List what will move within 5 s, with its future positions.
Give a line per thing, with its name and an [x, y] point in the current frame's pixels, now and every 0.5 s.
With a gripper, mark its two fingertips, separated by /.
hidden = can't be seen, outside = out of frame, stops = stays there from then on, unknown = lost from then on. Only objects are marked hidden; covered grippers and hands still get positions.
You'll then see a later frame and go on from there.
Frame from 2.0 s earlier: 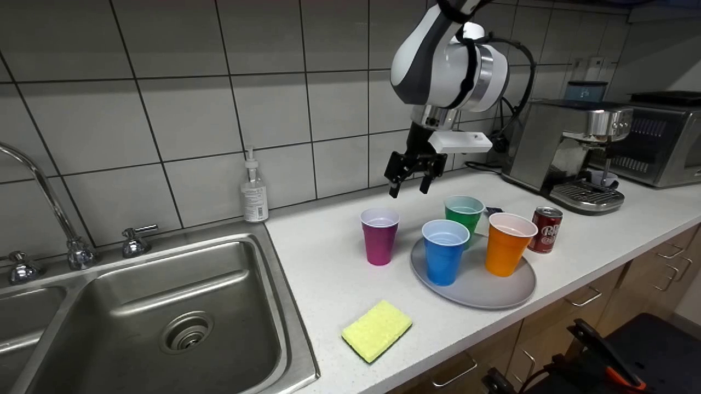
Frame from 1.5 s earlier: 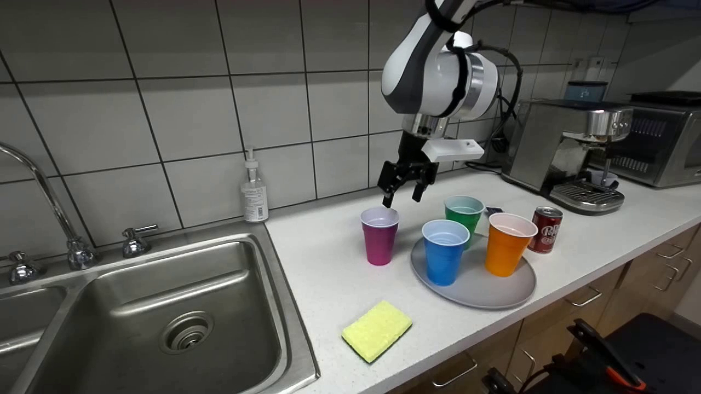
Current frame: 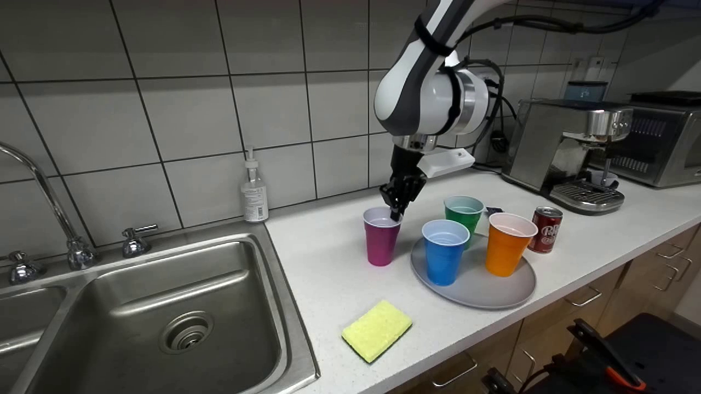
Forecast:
purple plastic cup: [381, 235] [379, 235] [376, 229] [384, 215] [395, 211] [406, 210] [410, 212] [413, 215] [415, 218] [418, 222] [422, 223]
gripper: [398, 218]/[395, 220] [393, 218]/[392, 219] [390, 212]/[388, 213] [399, 198]/[397, 198] [414, 194]/[413, 194] [424, 195]/[423, 195] [429, 197]/[428, 197] [433, 195]/[432, 195] [430, 201]/[429, 201] [432, 203]/[430, 203] [436, 202]/[434, 202]

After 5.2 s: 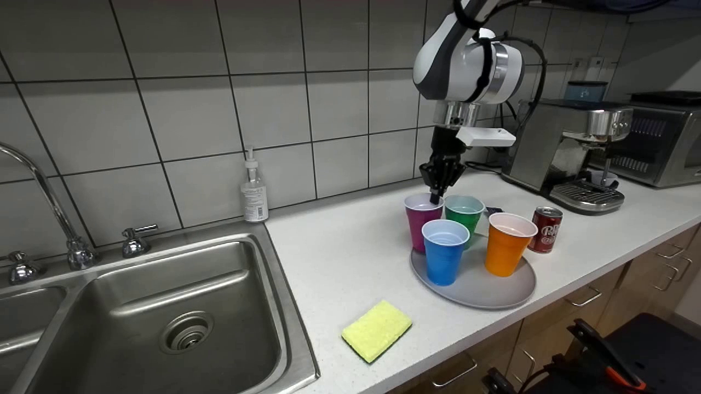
purple plastic cup: [423, 223] [423, 224] [425, 225] [426, 226] [428, 227] [429, 229] [433, 230] stops
gripper: [437, 203]/[435, 204] [437, 205]/[436, 205] [438, 205]/[437, 205] [438, 206]/[437, 206] [438, 207]/[437, 207] [439, 210]/[438, 210] [444, 208]/[436, 213] [447, 202]/[432, 211] [442, 200]/[427, 209] [434, 195]/[419, 204] [431, 179]/[415, 187]

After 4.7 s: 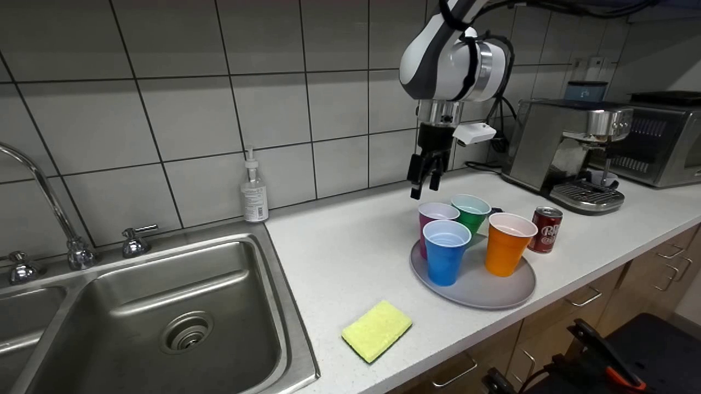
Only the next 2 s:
gripper: [432, 190]/[417, 199] [432, 171]/[416, 178] [446, 165]/[427, 174] [471, 166]/[449, 174] [482, 162]/[457, 169]

